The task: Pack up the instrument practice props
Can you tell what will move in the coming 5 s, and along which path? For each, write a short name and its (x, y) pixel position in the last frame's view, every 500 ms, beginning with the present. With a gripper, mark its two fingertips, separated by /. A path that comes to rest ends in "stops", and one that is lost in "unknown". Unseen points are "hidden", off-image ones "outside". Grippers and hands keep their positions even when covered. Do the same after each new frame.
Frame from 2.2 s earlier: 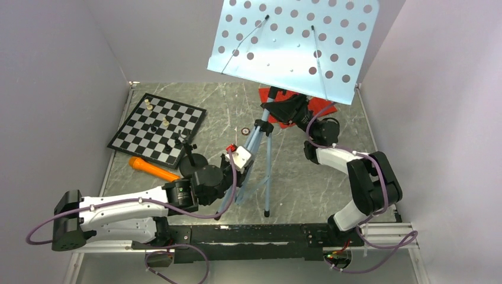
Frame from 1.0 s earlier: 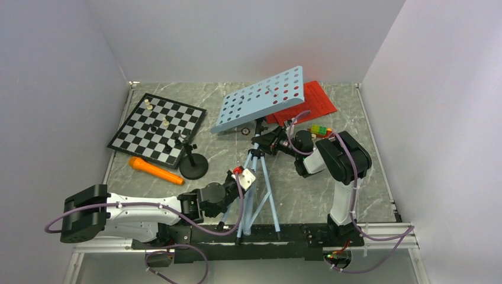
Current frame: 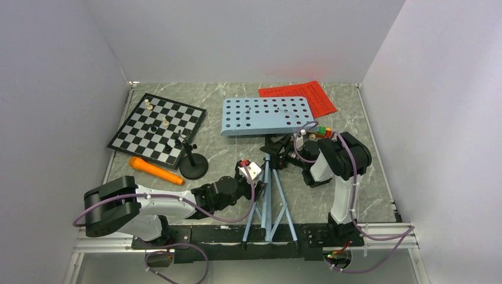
light blue music stand: (267, 138) (273, 140) (276, 141) (277, 141) (272, 141) (265, 141) (260, 141) (259, 141) (258, 141) (253, 139) (253, 139)
colorful toy brick car: (322, 133) (328, 134) (331, 135) (331, 135) (325, 129) (316, 118) (311, 113) stops
robot's left gripper: (256, 171)/(267, 183) (248, 170)/(263, 185) (244, 170)/(260, 186) (253, 179)/(266, 195) (252, 188)/(262, 199) (250, 185)/(262, 198) (247, 189)/(257, 198) (250, 187)/(259, 196) (254, 188)/(262, 195) (249, 187)/(257, 195) (244, 185)/(256, 194)
robot's right gripper: (260, 148)/(263, 157) (264, 157)/(277, 164) (269, 162)/(288, 165) (265, 188)/(284, 187) (272, 195)/(274, 195) (262, 192)/(269, 193) (261, 186)/(274, 186) (264, 189)/(269, 189) (258, 190)/(262, 190) (252, 188)/(255, 189) (250, 186)/(264, 185)

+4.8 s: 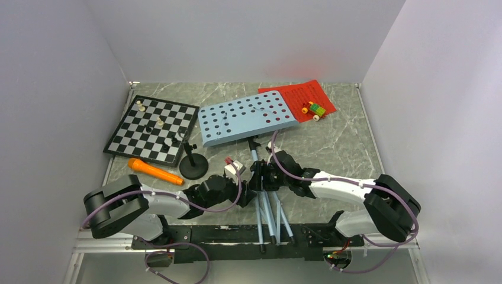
light blue music stand: (252, 138) (255, 140) (256, 140) (256, 140) (256, 140) (256, 140) (256, 139) (258, 137) (260, 133) stops
robot's left gripper: (245, 184)/(256, 193) (245, 181)/(257, 192) (246, 181)/(258, 191) (247, 183)/(259, 193) (248, 182)/(259, 193) (255, 156)/(270, 163) (262, 164)/(274, 169) (261, 165)/(271, 170) (256, 159)/(265, 163) (245, 156)/(260, 161) (244, 134)/(263, 144)
robot's right gripper: (248, 186)/(258, 186) (256, 185)/(274, 183) (260, 184)/(279, 181) (263, 176)/(279, 176) (271, 161)/(289, 161) (274, 183)/(294, 179) (272, 189)/(293, 185) (273, 189)/(290, 185) (265, 185)/(276, 183) (252, 188)/(272, 184) (260, 171)/(282, 165)

